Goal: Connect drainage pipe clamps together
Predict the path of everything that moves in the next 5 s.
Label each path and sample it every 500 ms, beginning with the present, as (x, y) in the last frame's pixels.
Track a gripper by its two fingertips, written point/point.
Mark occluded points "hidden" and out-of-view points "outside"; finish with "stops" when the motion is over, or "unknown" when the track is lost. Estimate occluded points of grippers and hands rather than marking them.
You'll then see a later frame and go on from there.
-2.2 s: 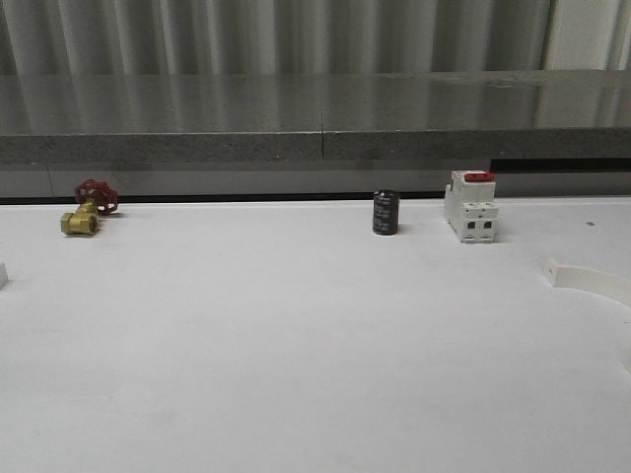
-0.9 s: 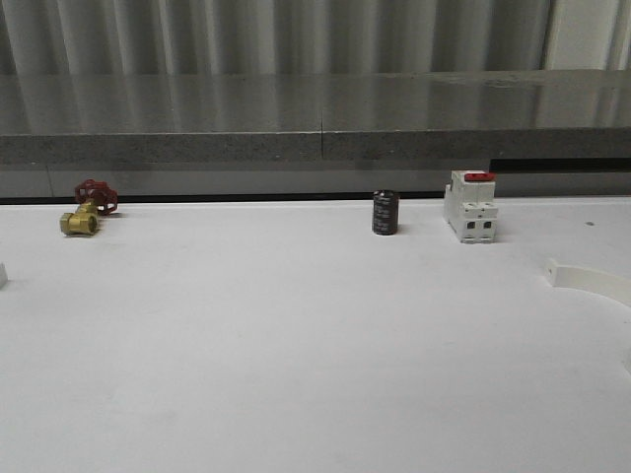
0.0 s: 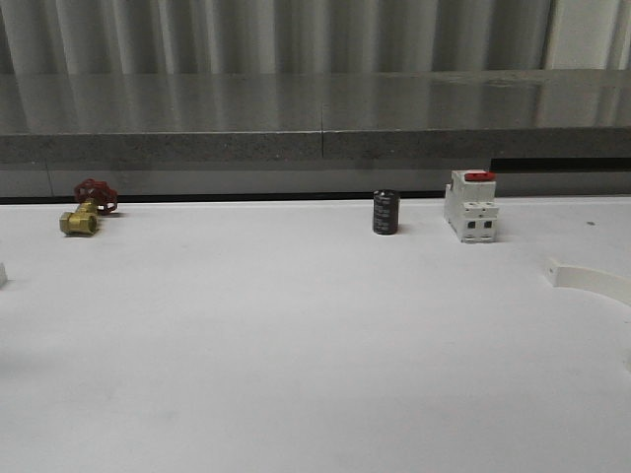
white half-ring pipe clamp: (2, 276) (2, 276) (5, 262) (50, 254) (194, 264) (236, 282) (240, 287) stops
robot's left gripper: outside outside outside (0, 287)/(17, 283) (178, 287)/(193, 282) (192, 292)/(227, 281) (158, 184)/(159, 184) outside outside stops

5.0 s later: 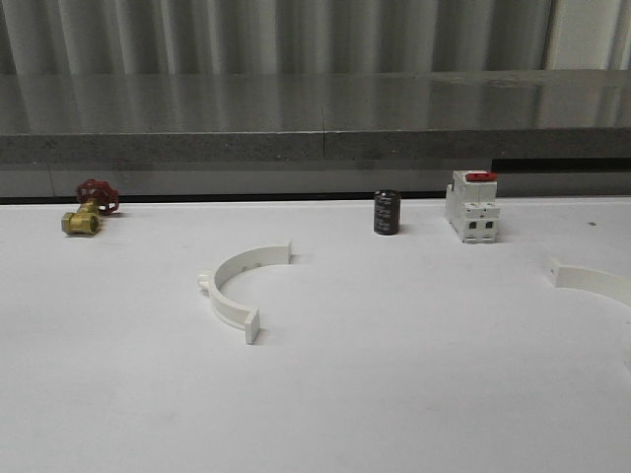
white half-ring pipe clamp: (609, 304) (609, 304) (609, 304) (606, 304) (582, 269) (493, 252) (369, 264) (324, 287) (307, 293) stops
robot's right gripper: outside outside outside outside outside (532, 230)/(560, 236) (401, 261)/(426, 265) (354, 285)/(377, 289) (338, 294)/(359, 299) (330, 294)/(358, 301) (317, 245)/(360, 250)

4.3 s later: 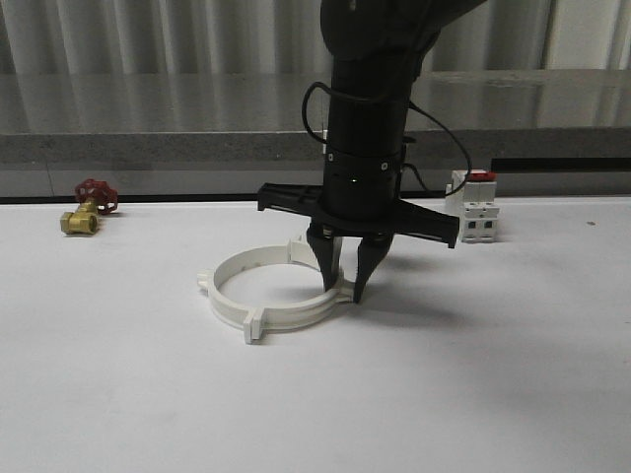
robot's right gripper: (336, 294)/(357, 299) (321, 280)/(362, 290) (372, 201)/(376, 201) outside outside stops

